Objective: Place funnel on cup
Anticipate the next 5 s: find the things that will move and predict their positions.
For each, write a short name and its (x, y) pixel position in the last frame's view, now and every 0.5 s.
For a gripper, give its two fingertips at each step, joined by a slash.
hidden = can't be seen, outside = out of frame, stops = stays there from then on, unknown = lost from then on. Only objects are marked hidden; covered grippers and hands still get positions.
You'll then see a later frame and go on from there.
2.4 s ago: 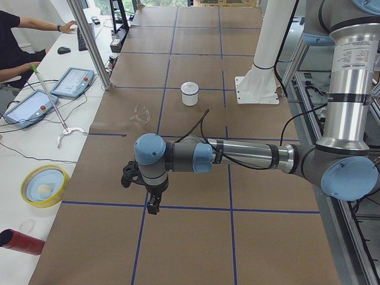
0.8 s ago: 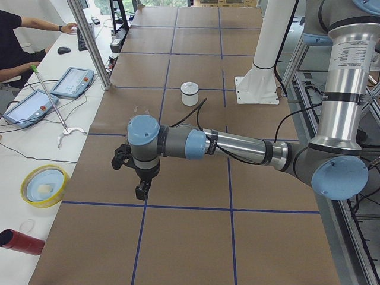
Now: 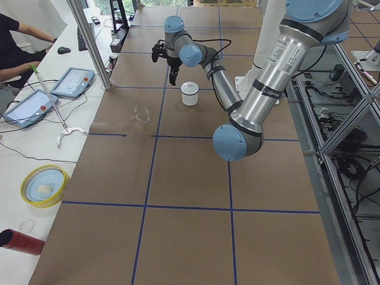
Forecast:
white round lid: (189, 88) (189, 88) (189, 88) (189, 88) (189, 88) (190, 87) (190, 85) (189, 84) (185, 83) (183, 92) (183, 107)
robot's left gripper: (172, 87)/(175, 73) (188, 80)/(190, 68) (188, 85)/(189, 75) (190, 88)/(192, 79) (190, 88)/(191, 82) (190, 88)/(191, 82) (190, 87)/(191, 83) (192, 82)/(192, 78) (185, 80)/(186, 76) (184, 96)/(186, 92) (186, 110)/(187, 106)

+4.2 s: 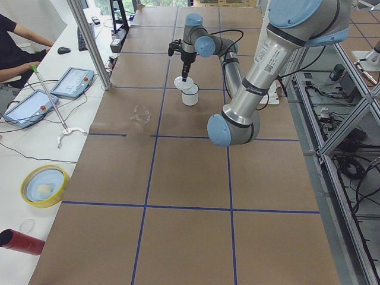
white round lid: (183, 83) (183, 98) (183, 113) (183, 121) stops
clear funnel: (141, 115) (141, 115) (141, 115) (141, 115) (141, 115) (141, 115) (141, 115) (141, 115) (141, 115) (139, 113) (137, 104)
robot's left gripper: (184, 85)/(185, 81) (186, 102)/(187, 98) (185, 114)/(186, 110) (183, 116)/(186, 108) (171, 109)/(174, 98) (164, 106)/(161, 95) (157, 113)/(151, 101) (150, 113)/(144, 101) (142, 114)/(136, 102) (137, 109)/(135, 106) (130, 97)/(129, 96)

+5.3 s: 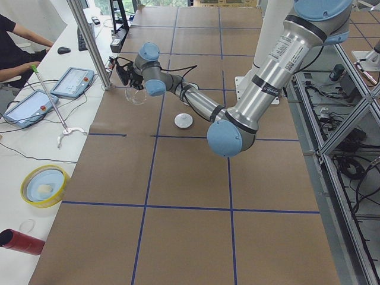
clear funnel: (136, 95) (153, 81) (169, 75) (185, 70) (189, 73) (190, 78) (190, 84) (190, 86) stops
robot's left gripper: (131, 87)/(131, 86) (149, 72)/(148, 72) (171, 66)/(171, 65) (183, 64)/(183, 64) (189, 70)/(189, 70) (195, 75)/(195, 74) (195, 75)/(195, 74) (191, 80)/(190, 75) (184, 79)/(184, 69) (169, 80)/(171, 69) (144, 104)/(150, 91)

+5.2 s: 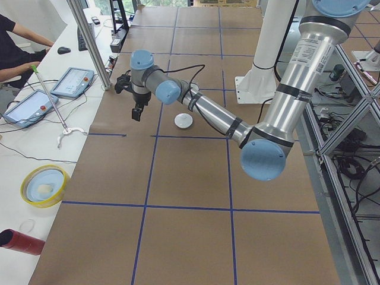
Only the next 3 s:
robot's left gripper: (138, 119)/(146, 105) (152, 174)/(159, 156) (168, 201)/(173, 180) (176, 210)/(179, 189) stops

